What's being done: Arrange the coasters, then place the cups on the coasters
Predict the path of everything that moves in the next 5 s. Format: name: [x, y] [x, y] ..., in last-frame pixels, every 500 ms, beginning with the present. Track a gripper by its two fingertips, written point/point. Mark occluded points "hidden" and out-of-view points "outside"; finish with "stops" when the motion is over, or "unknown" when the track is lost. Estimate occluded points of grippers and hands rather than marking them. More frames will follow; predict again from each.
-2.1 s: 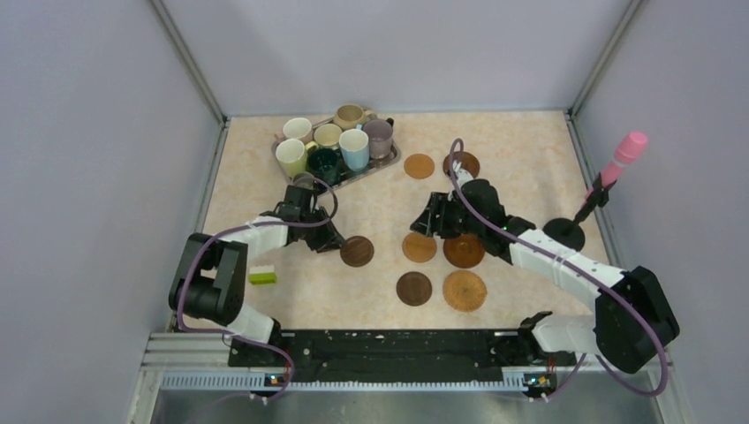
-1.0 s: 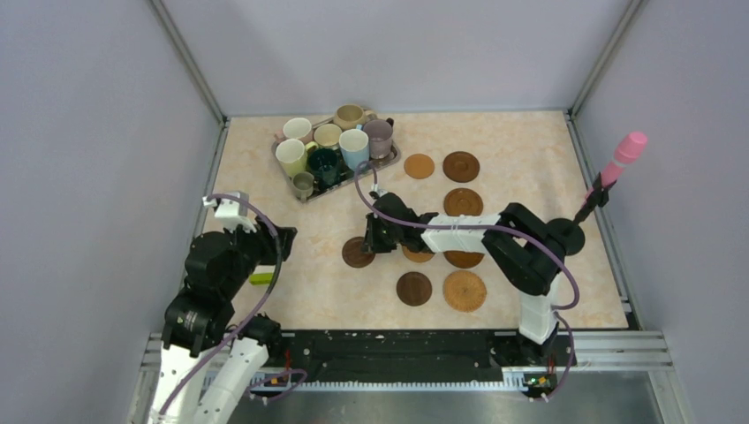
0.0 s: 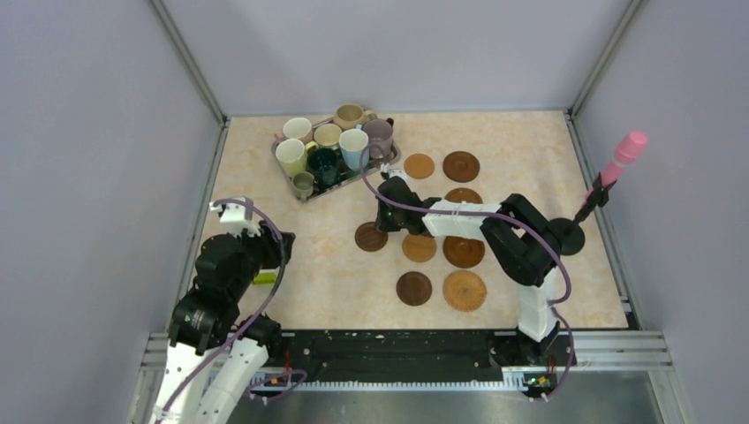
dark brown wooden coaster: [371, 237] [397, 213] [406, 209] [416, 205] stops
purple mug: [378, 137] [378, 137] [378, 137] [378, 137] [378, 137] [378, 137] [378, 137] [378, 137] [381, 139] [397, 133] [421, 125]
robot's right gripper: [378, 224]/[378, 224] [404, 203]/[404, 203] [421, 196]/[422, 196] [430, 195]/[430, 195] [428, 194]/[429, 194] [403, 146]/[423, 148] [386, 130]/[405, 136] [385, 139]/[398, 145] [392, 139]/[395, 141] [402, 139]/[402, 139] [433, 114]/[434, 114]

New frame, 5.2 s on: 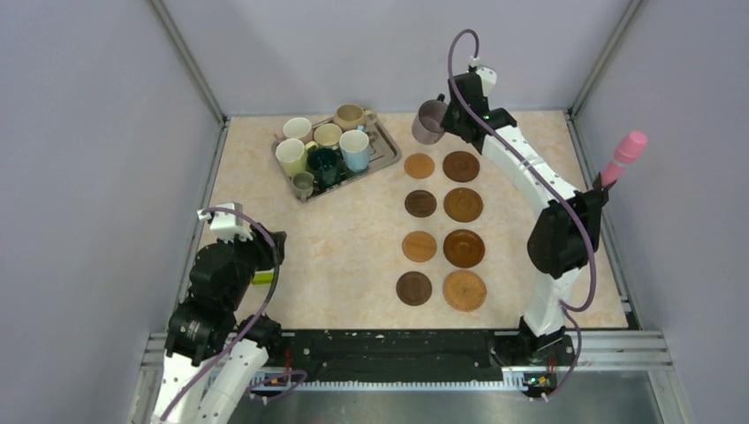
purple mug: [429, 122] [454, 139] [461, 147] [461, 152] stops
robot's left gripper: [268, 235]/[284, 233] [268, 235]/[284, 233] [268, 235]/[284, 233] [268, 235]/[284, 233] [268, 235]/[284, 233] [268, 235]/[284, 233] [273, 230]/[290, 227] [278, 194]/[288, 188] [287, 191]/[295, 186] [289, 185]/[296, 179] [292, 189]/[294, 187]
robot's right gripper: [450, 122]/[451, 123] [474, 137]/[475, 137] [481, 150]/[482, 150] [479, 150]/[480, 151] [478, 153]/[479, 153] [474, 151]/[482, 154] [458, 129]/[482, 135] [423, 169]/[448, 172] [420, 173]/[444, 175] stops

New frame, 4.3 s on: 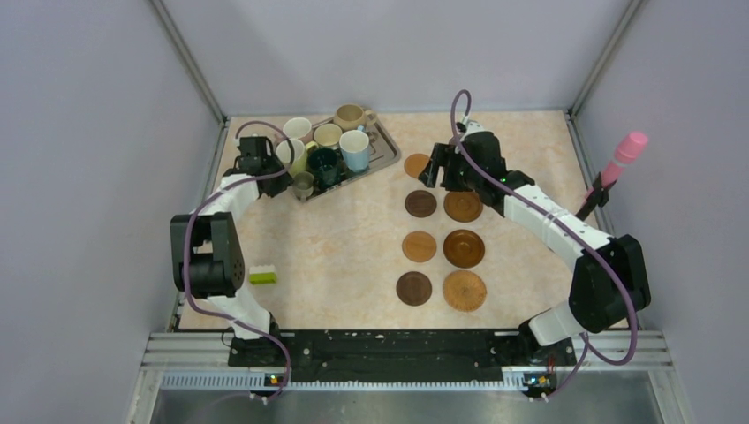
small grey-green cup: [303, 185] [300, 186] [303, 192] [344, 218] [385, 244] [412, 283] stops
robot's left gripper: [286, 187]/[294, 182] [291, 188]/[297, 184] [282, 190]/[282, 190] [295, 192]/[296, 192] [366, 228]/[367, 228] [403, 275]/[404, 275] [403, 273]/[404, 273] [402, 275]/[403, 276] [395, 265]/[409, 268] [342, 205]/[378, 203] [290, 178]/[316, 167]
robot's right gripper: [420, 177]/[444, 179] [422, 178]/[445, 180] [423, 176]/[447, 178] [433, 203]/[458, 206] [454, 212]/[482, 215] [468, 209]/[496, 215] [471, 209]/[500, 215] [471, 209]/[500, 215] [471, 210]/[500, 216] [450, 224]/[474, 227] [448, 226]/[473, 228]

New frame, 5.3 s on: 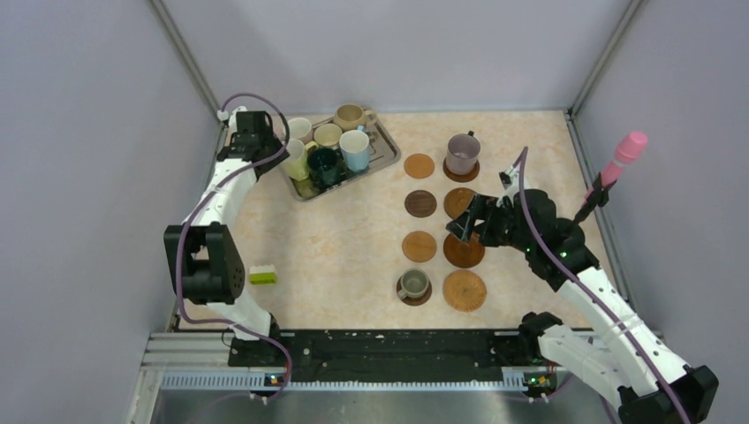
pale yellow-green mug: [295, 158] [294, 159] [293, 159] [289, 157] [285, 155] [346, 193] [358, 216] [360, 232] [364, 230] [393, 205] [418, 168]
robot's left gripper: [266, 166]/[282, 155] [274, 162]/[285, 153] [278, 165]/[279, 164] [268, 157]/[269, 157] [265, 161]/[266, 160] [326, 190]/[328, 190] [342, 211]/[343, 211] [342, 218]/[344, 219] [344, 210]/[354, 212] [314, 200]/[349, 205] [289, 219]/[325, 227]
robot's right gripper: [449, 225]/[473, 227] [444, 224]/[469, 227] [443, 223]/[468, 225] [448, 224]/[472, 226] [448, 224]/[472, 229] [436, 200]/[455, 203] [386, 199]/[403, 200] [360, 221]/[371, 220] [371, 219]/[372, 218] [406, 195]/[407, 195] [438, 154]/[439, 154]

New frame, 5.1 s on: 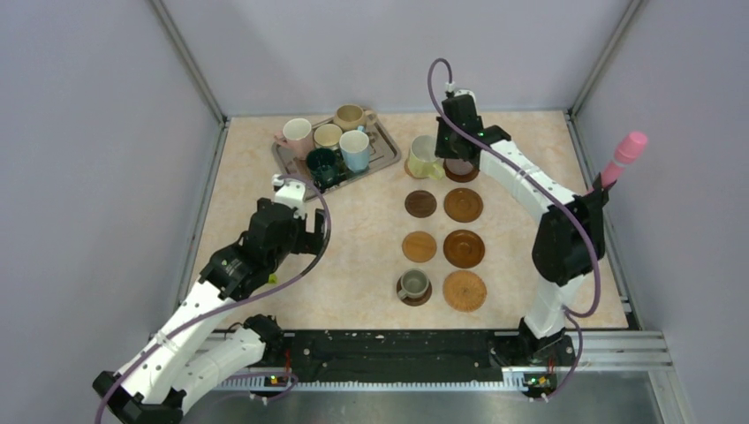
robot's left gripper: [286, 223]/[322, 230] [282, 219]/[319, 225] [283, 219]/[319, 225] [283, 219]/[319, 225] [280, 219]/[318, 224] [273, 217]/[311, 221] stops
robot's right gripper: [440, 149]/[441, 150] [434, 142]/[435, 142] [436, 146]/[437, 146] [433, 142]/[438, 142] [422, 124]/[438, 126] [384, 124]/[401, 127] [366, 141]/[382, 144] [363, 144]/[377, 147] [365, 148]/[374, 150] [372, 149]/[372, 149] [374, 150]/[375, 150]

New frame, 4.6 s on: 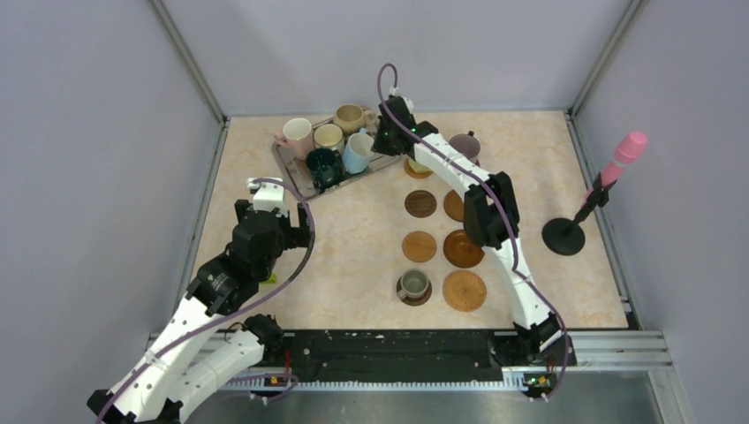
light blue mug: [358, 152] [360, 151] [392, 138] [438, 146] [464, 168] [467, 185] stops
robot's left gripper: [267, 217]/[306, 219] [268, 217]/[306, 219] [269, 217]/[307, 219] [270, 217]/[308, 220] [269, 217]/[308, 220] [269, 217]/[308, 220] [269, 217]/[308, 220] [269, 217]/[308, 220] [269, 217]/[308, 220] [268, 217]/[306, 219] [278, 196]/[315, 193]
robot's right gripper: [373, 150]/[373, 150] [376, 147]/[377, 147] [404, 126]/[404, 126] [462, 152]/[463, 152] [490, 175]/[491, 175] [487, 190]/[488, 190] [486, 193]/[486, 193] [486, 195]/[486, 195] [483, 190]/[487, 194] [472, 170]/[491, 190] [450, 176]/[482, 186]

